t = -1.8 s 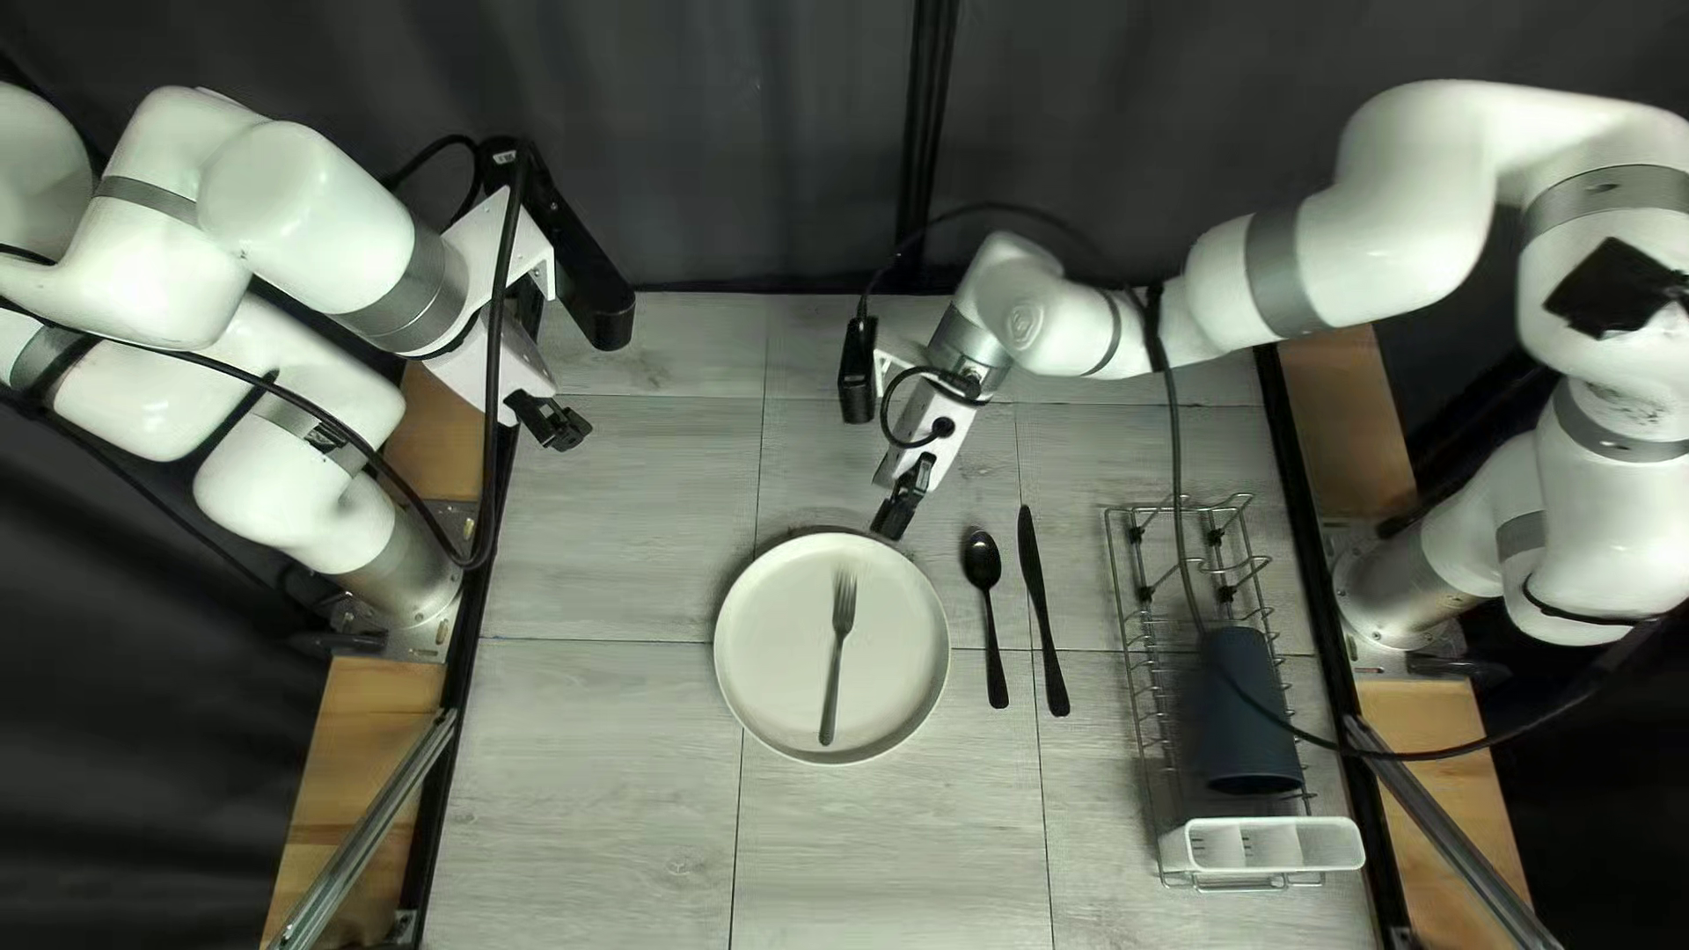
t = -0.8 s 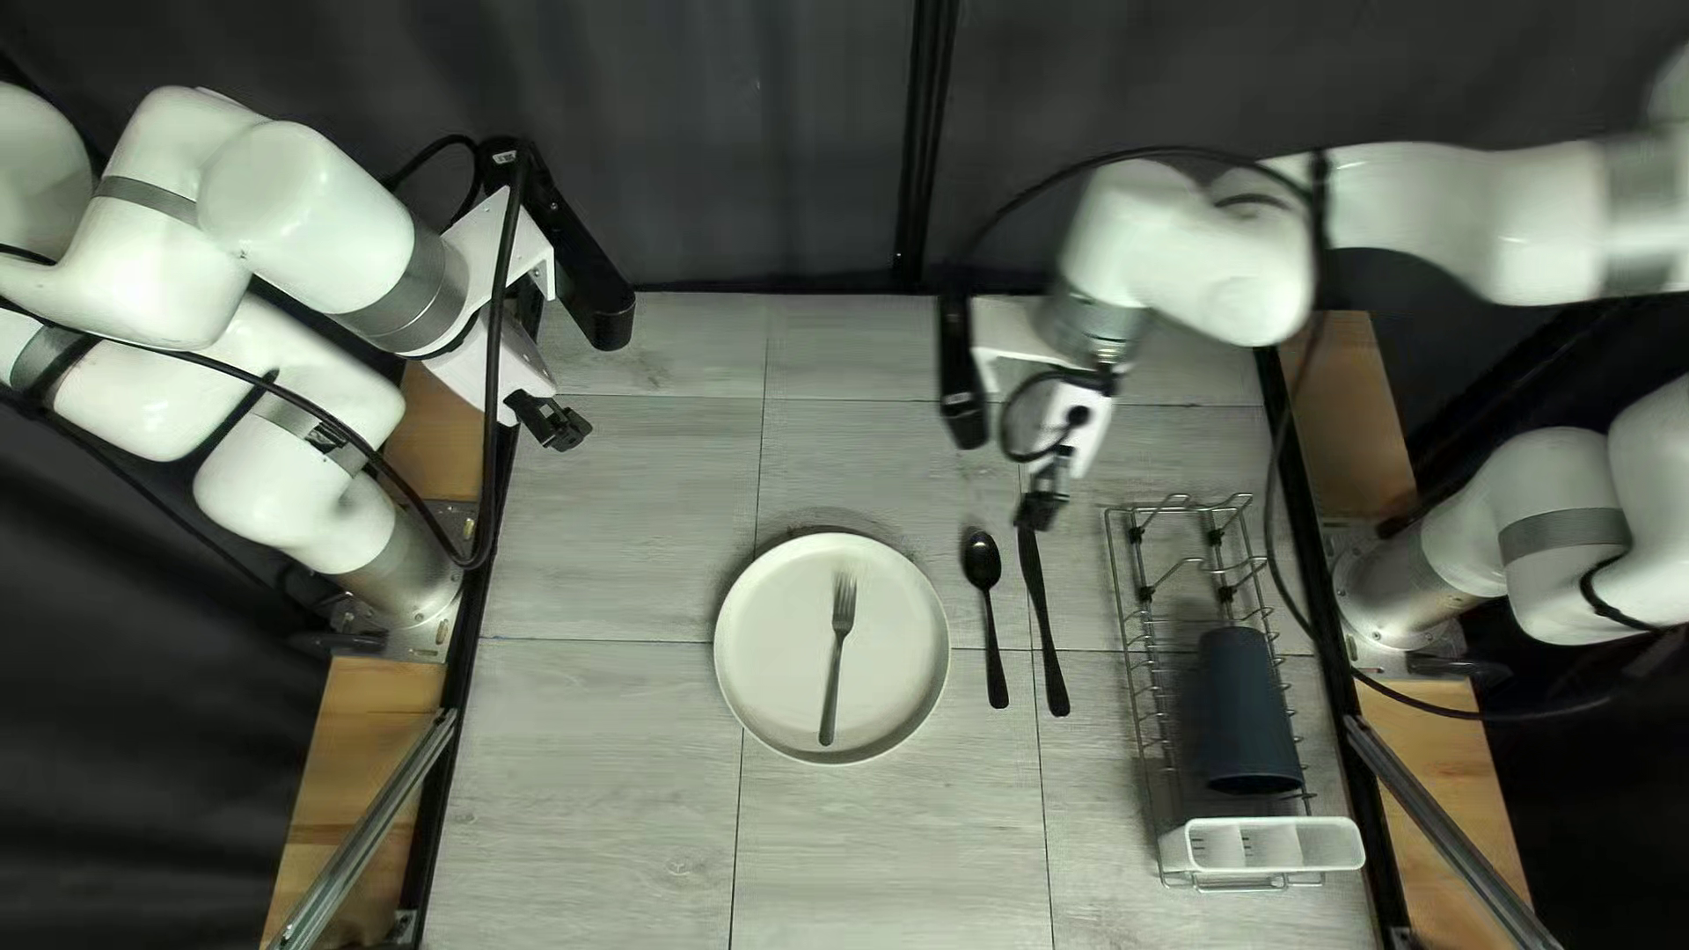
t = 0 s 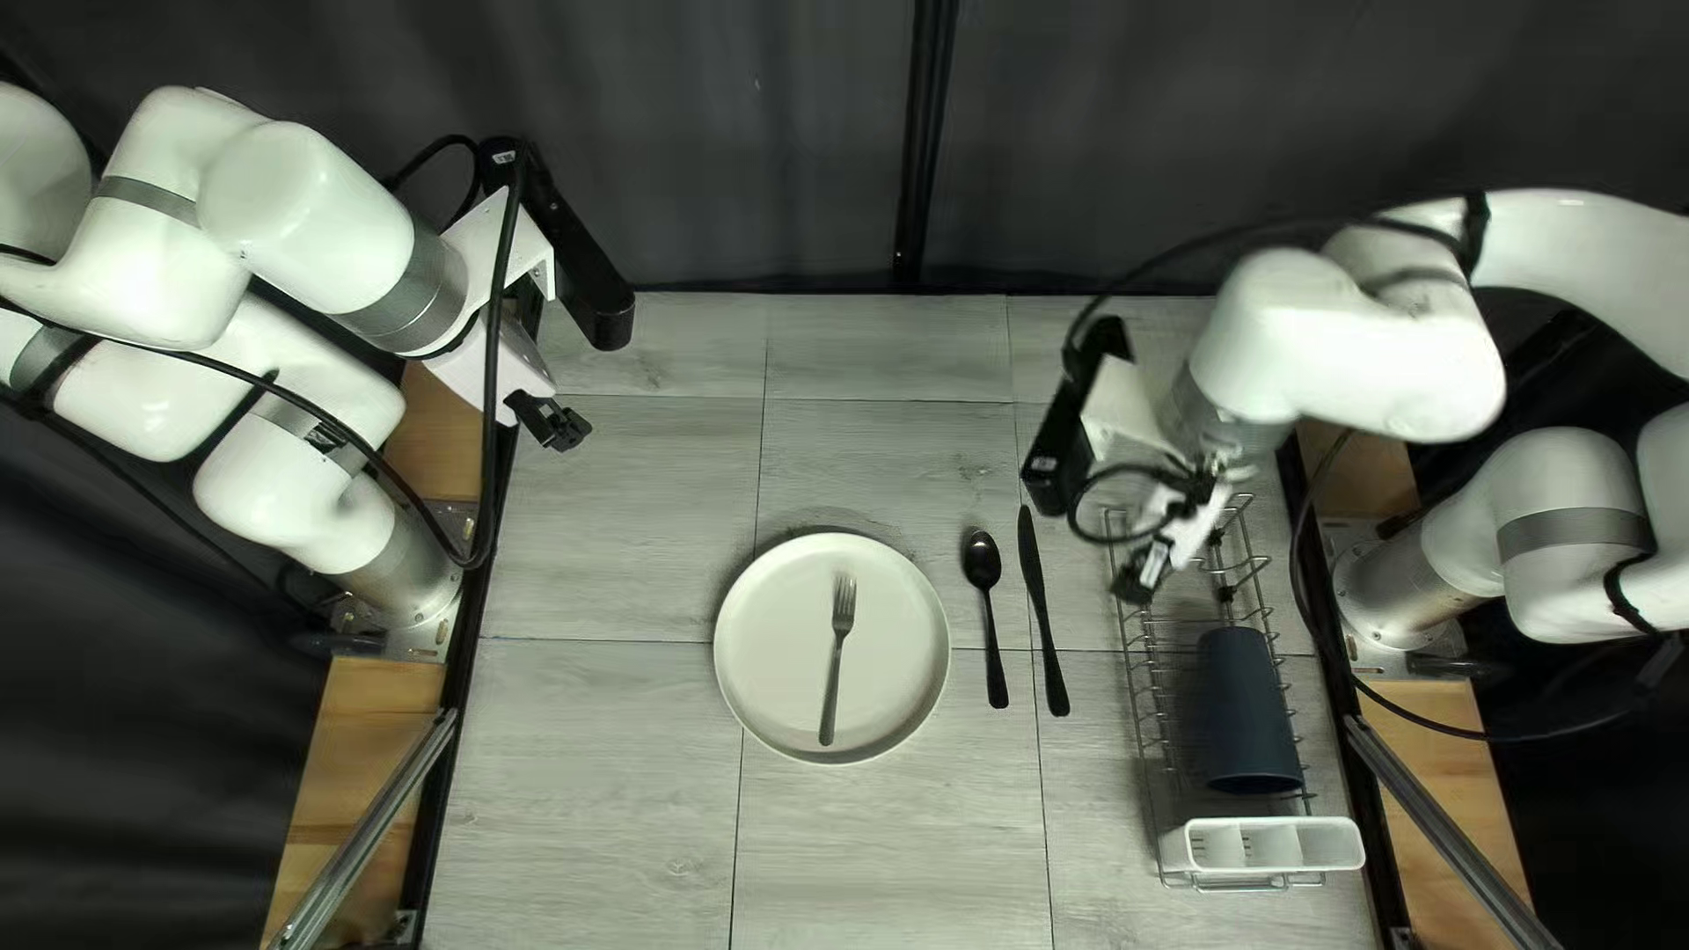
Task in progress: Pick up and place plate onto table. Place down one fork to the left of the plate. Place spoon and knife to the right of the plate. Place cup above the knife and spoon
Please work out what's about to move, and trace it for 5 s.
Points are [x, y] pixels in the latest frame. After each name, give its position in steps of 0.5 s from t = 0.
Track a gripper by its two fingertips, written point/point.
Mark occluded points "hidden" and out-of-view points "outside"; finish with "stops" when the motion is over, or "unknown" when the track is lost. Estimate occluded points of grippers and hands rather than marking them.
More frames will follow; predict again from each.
dark blue cup: [1243, 710] [1243, 710] [1243, 710] [1243, 710] [1243, 710] [1248, 713] [1255, 715] [1163, 681] [995, 654] [902, 643] [872, 629]
right gripper: [1122, 599]/[1148, 515] [1153, 644]/[1193, 559] [1176, 691]/[1230, 610] [1184, 726]/[1254, 653] [1189, 729]/[1272, 672] [1195, 726]/[1285, 686] [1204, 730]/[1295, 694] [1115, 699]/[1204, 658] [950, 677]/[1033, 628] [857, 667]/[937, 615] [825, 654]/[908, 598]

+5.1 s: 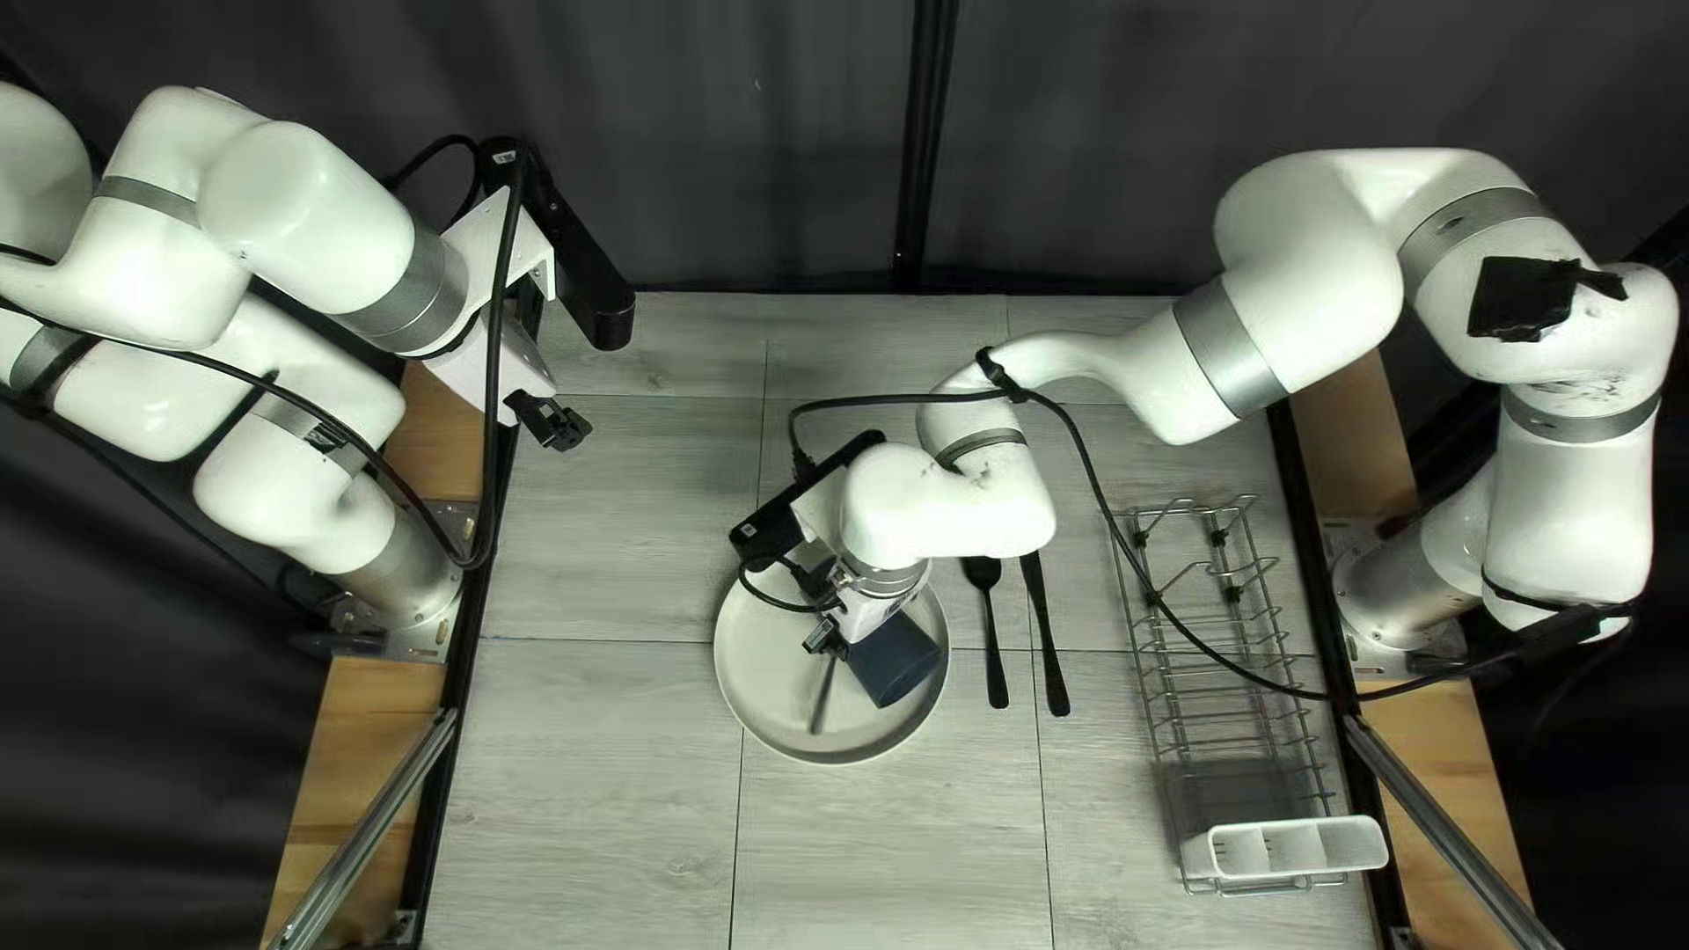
dark blue cup: [868, 625] [868, 634] [868, 636] [868, 636] [868, 636] [868, 636] [871, 640] [874, 645] [876, 649] [925, 589] [974, 529]
right gripper: [821, 652]/[905, 594] [856, 683]/[910, 600] [928, 705]/[947, 608] [965, 735]/[971, 632] [976, 734]/[987, 623] [926, 706]/[952, 623] [921, 687]/[945, 618] [916, 668]/[937, 614] [911, 649]/[929, 610] [937, 579]/[951, 547] [963, 510]/[972, 485]

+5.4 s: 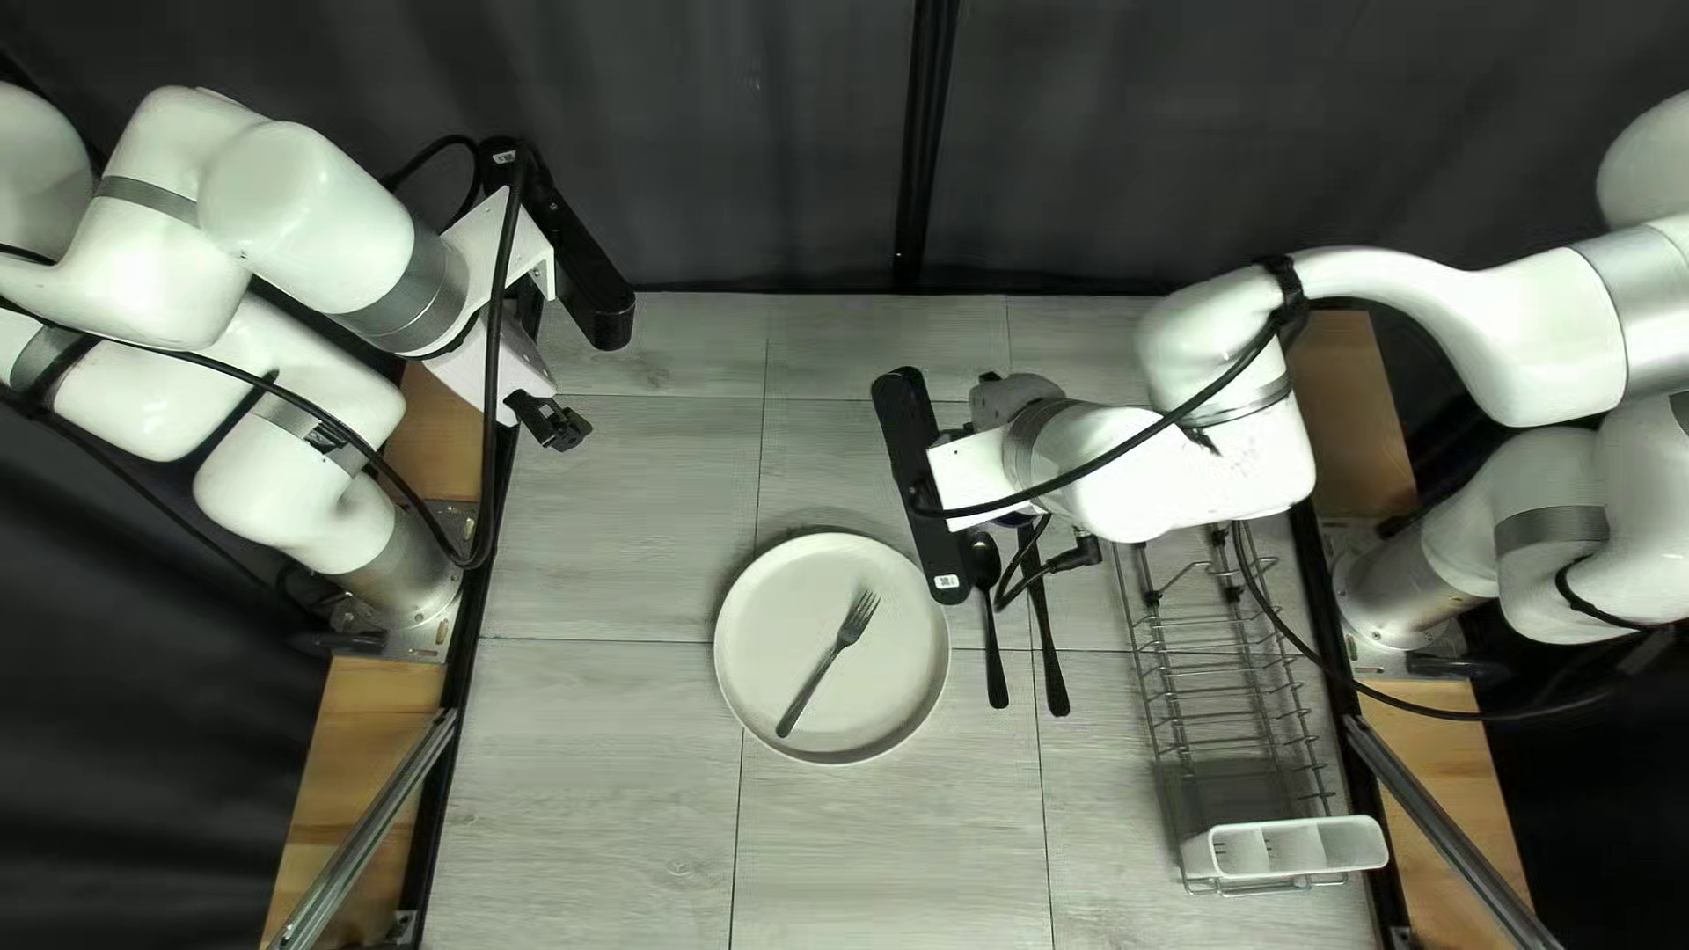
dark blue cup: [1013, 480] [1008, 452] [1013, 420] stops
left gripper: [575, 441]/[538, 380] [575, 441]/[538, 380] [575, 441]/[538, 380] [575, 441]/[538, 380] [575, 441]/[538, 380] [575, 441]/[538, 380] [575, 441]/[538, 380] [575, 441]/[538, 380] [575, 441]/[538, 380] [617, 461]/[575, 401] [698, 520]/[646, 459]
right gripper: [984, 454]/[990, 435] [1002, 422]/[990, 407] [1002, 394]/[986, 383] [996, 392]/[979, 386] [989, 396]/[971, 397] [995, 402]/[957, 393] [1016, 379]/[965, 351] [1064, 349]/[1044, 296] [1112, 355]/[1103, 297] stops

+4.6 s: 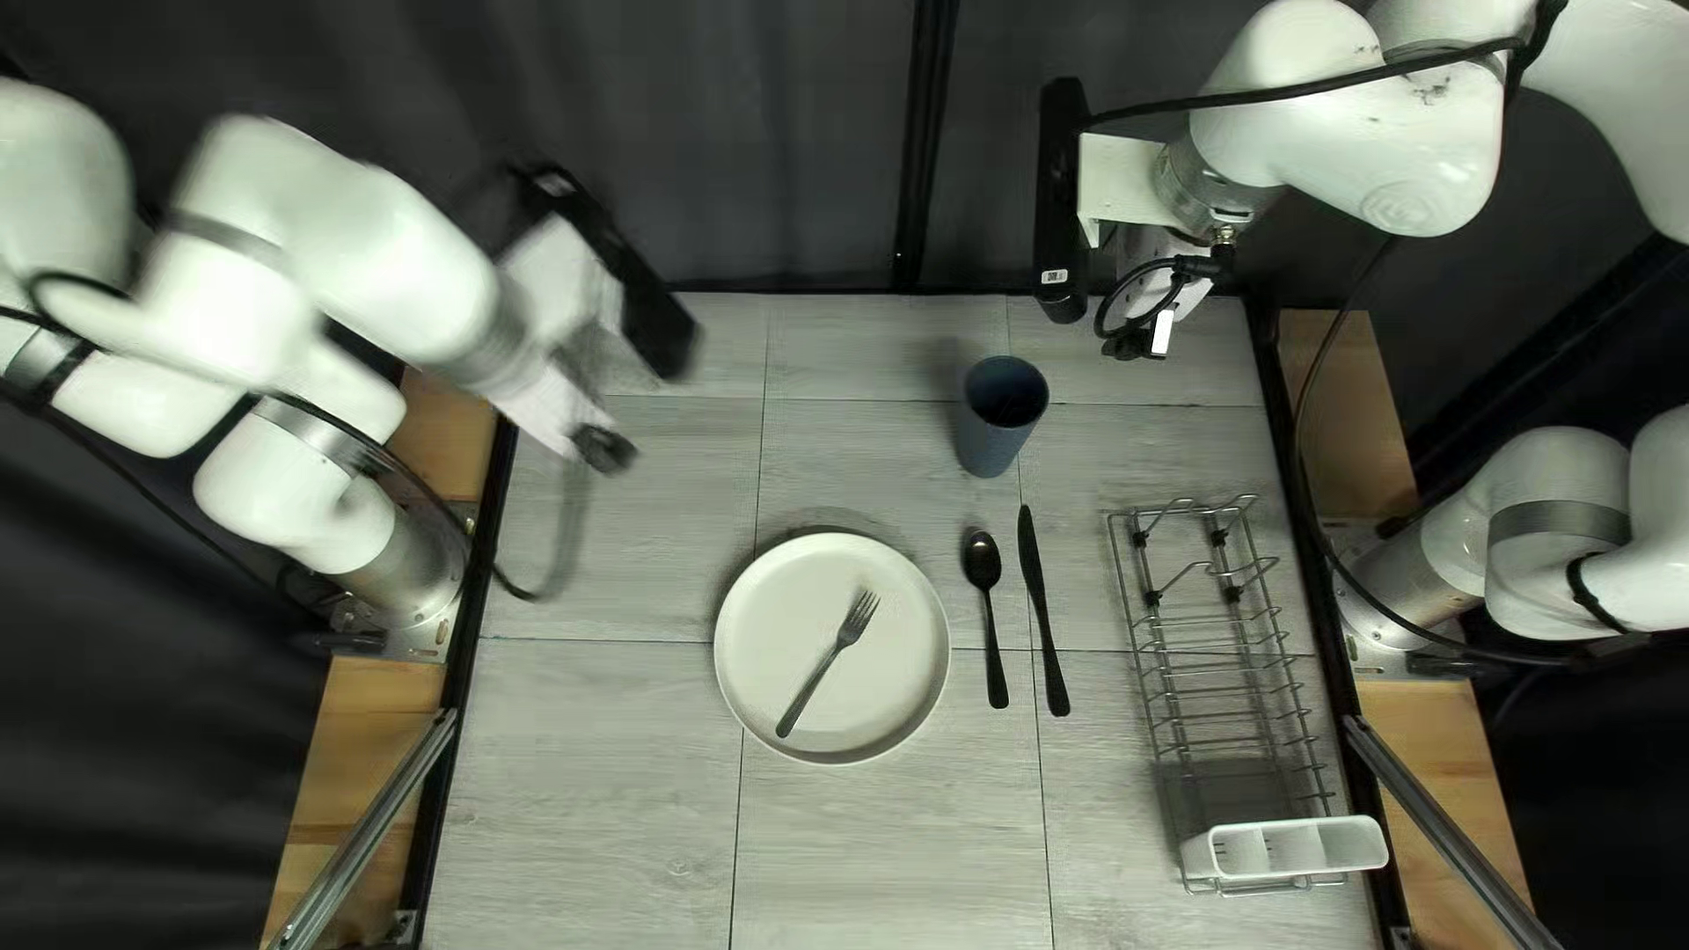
left gripper: [623, 464]/[581, 404] [710, 532]/[657, 471] [843, 696]/[780, 632] [864, 717]/[795, 648] [879, 730]/[805, 660] [879, 729]/[805, 660] [874, 723]/[808, 662] [864, 714]/[815, 667] [847, 688]/[829, 670] [868, 704]/[806, 647] [880, 714]/[805, 648]

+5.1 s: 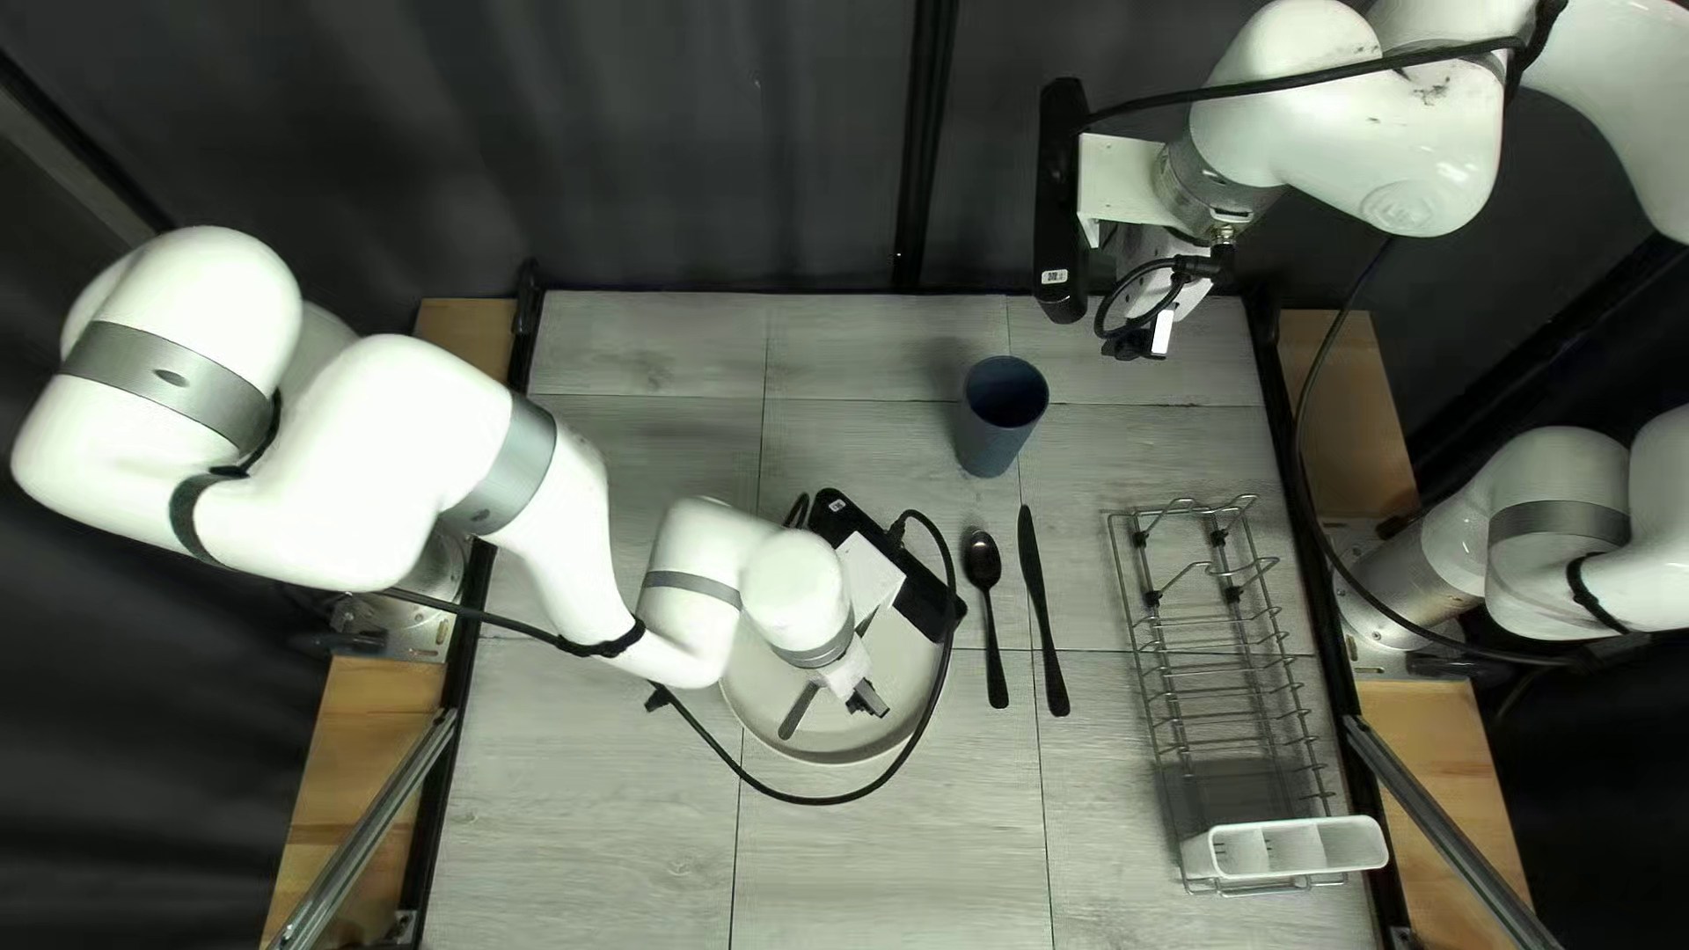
metal fork: [831, 660] [831, 660] [833, 662] [839, 668] [839, 668] [839, 668] [846, 672] [812, 654] [746, 637] [698, 621] [682, 615]
left gripper: [881, 715]/[805, 649] [884, 720]/[808, 655] [872, 713]/[817, 664] [863, 699]/[830, 668] [892, 720]/[813, 651] [894, 727]/[813, 659] [881, 715]/[826, 666] [828, 671]/[808, 656] [757, 645]/[741, 638] [707, 628]/[691, 622] [690, 622]/[674, 617]

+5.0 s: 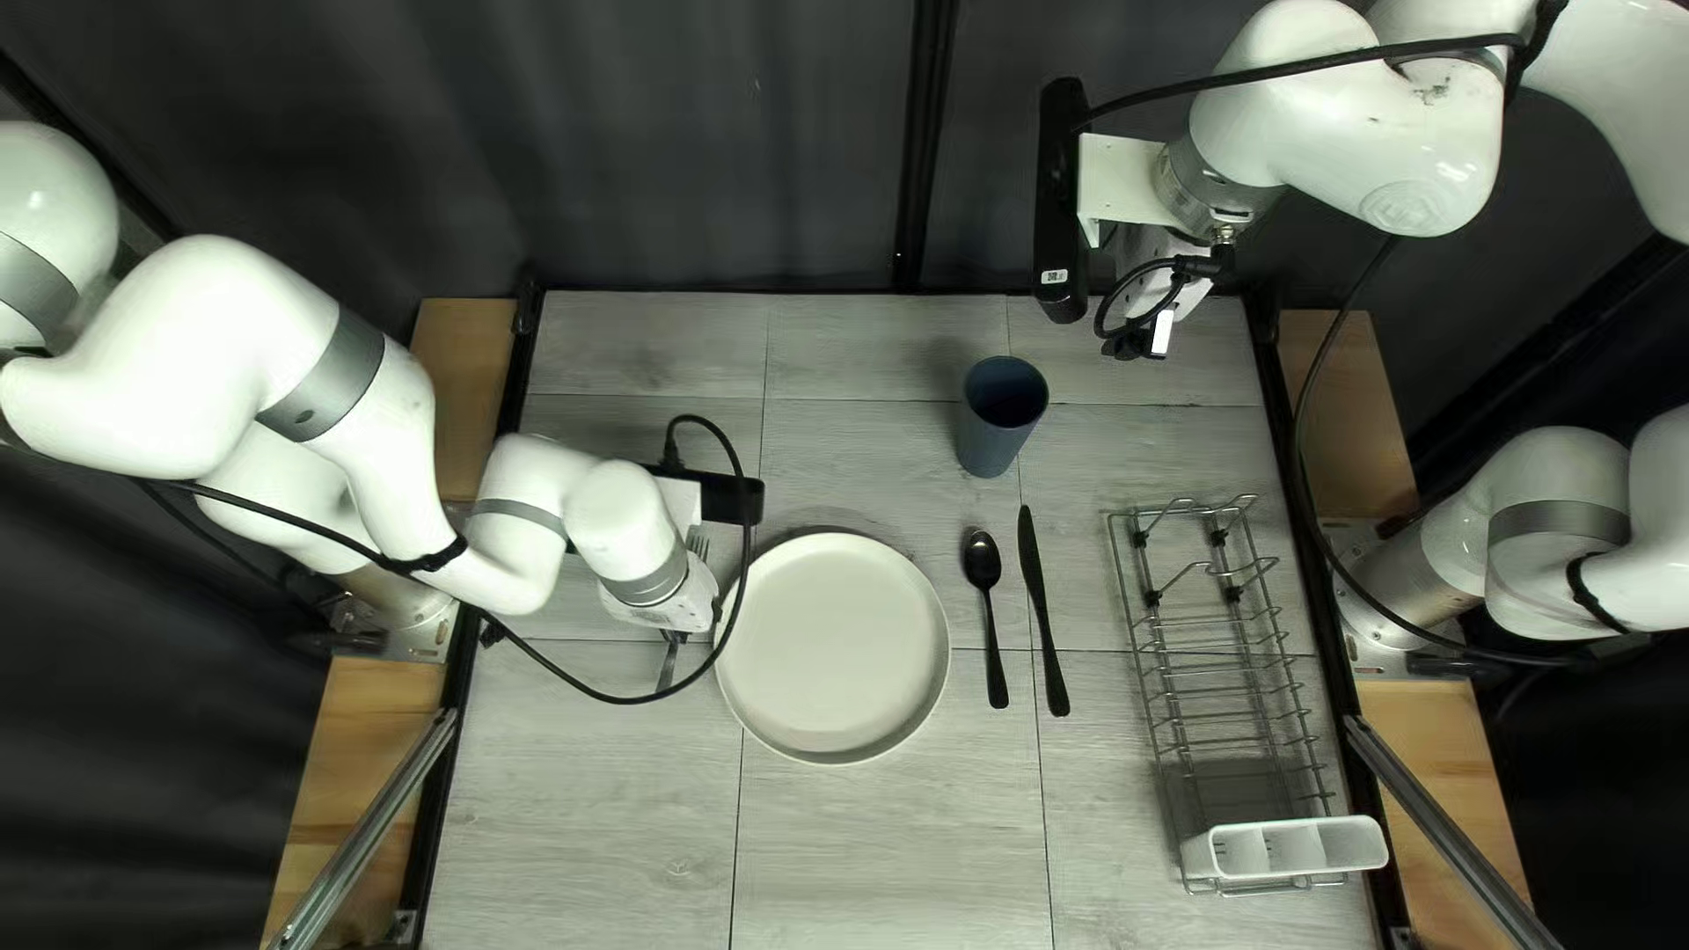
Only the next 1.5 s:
left gripper: [691, 623]/[676, 617] [679, 618]/[660, 615] [728, 596]/[620, 588] [736, 602]/[639, 573]

